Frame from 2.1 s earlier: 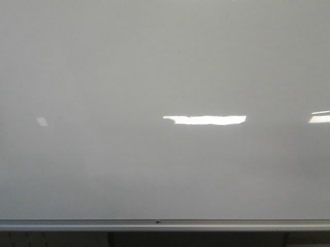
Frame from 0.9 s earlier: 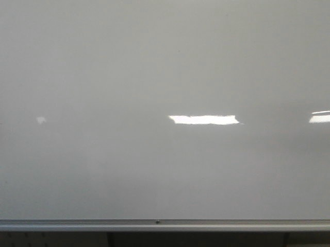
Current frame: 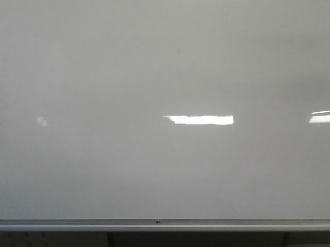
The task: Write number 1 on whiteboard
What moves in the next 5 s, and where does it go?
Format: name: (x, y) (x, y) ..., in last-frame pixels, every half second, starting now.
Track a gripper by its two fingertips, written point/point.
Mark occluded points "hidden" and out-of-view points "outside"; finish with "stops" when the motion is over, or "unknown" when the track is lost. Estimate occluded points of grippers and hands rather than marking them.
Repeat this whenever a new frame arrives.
black and white taped marker: hidden hidden hidden hidden hidden hidden hidden hidden (16, 32) (84, 31) (102, 32)
left gripper: outside outside outside outside outside outside outside outside outside (78, 60)/(87, 48) (97, 64)/(107, 50)

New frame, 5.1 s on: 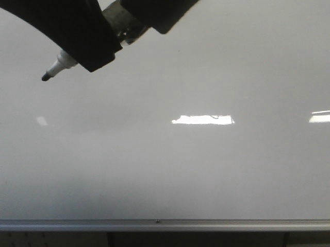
black and white taped marker: (106, 32) (106, 32) (117, 33) (167, 39) (218, 45) hidden (325, 44) (322, 32) (320, 31) (314, 29) (308, 26)
left gripper: (102, 64)/(112, 50) (101, 65)/(111, 51) (96, 61)/(106, 47) (75, 42)/(85, 28) (54, 24)/(64, 9) outside outside outside outside outside outside
right gripper: (159, 29)/(138, 16) (166, 20)/(148, 10) (181, 15)/(164, 6) (221, 21)/(203, 13) (261, 27)/(241, 20) outside outside outside outside outside outside

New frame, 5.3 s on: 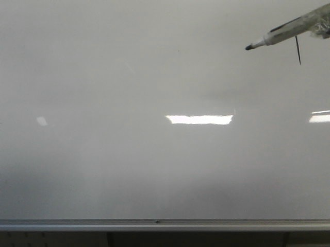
black and white taped marker: (304, 24) (272, 16) (239, 8) (207, 0) (132, 14) (35, 42) hidden (2, 70) (4, 71) stops
left gripper: outside outside outside (242, 12)/(225, 14) (132, 34)/(117, 34) (23, 66)/(5, 66) outside (15, 77)/(4, 95) outside outside outside

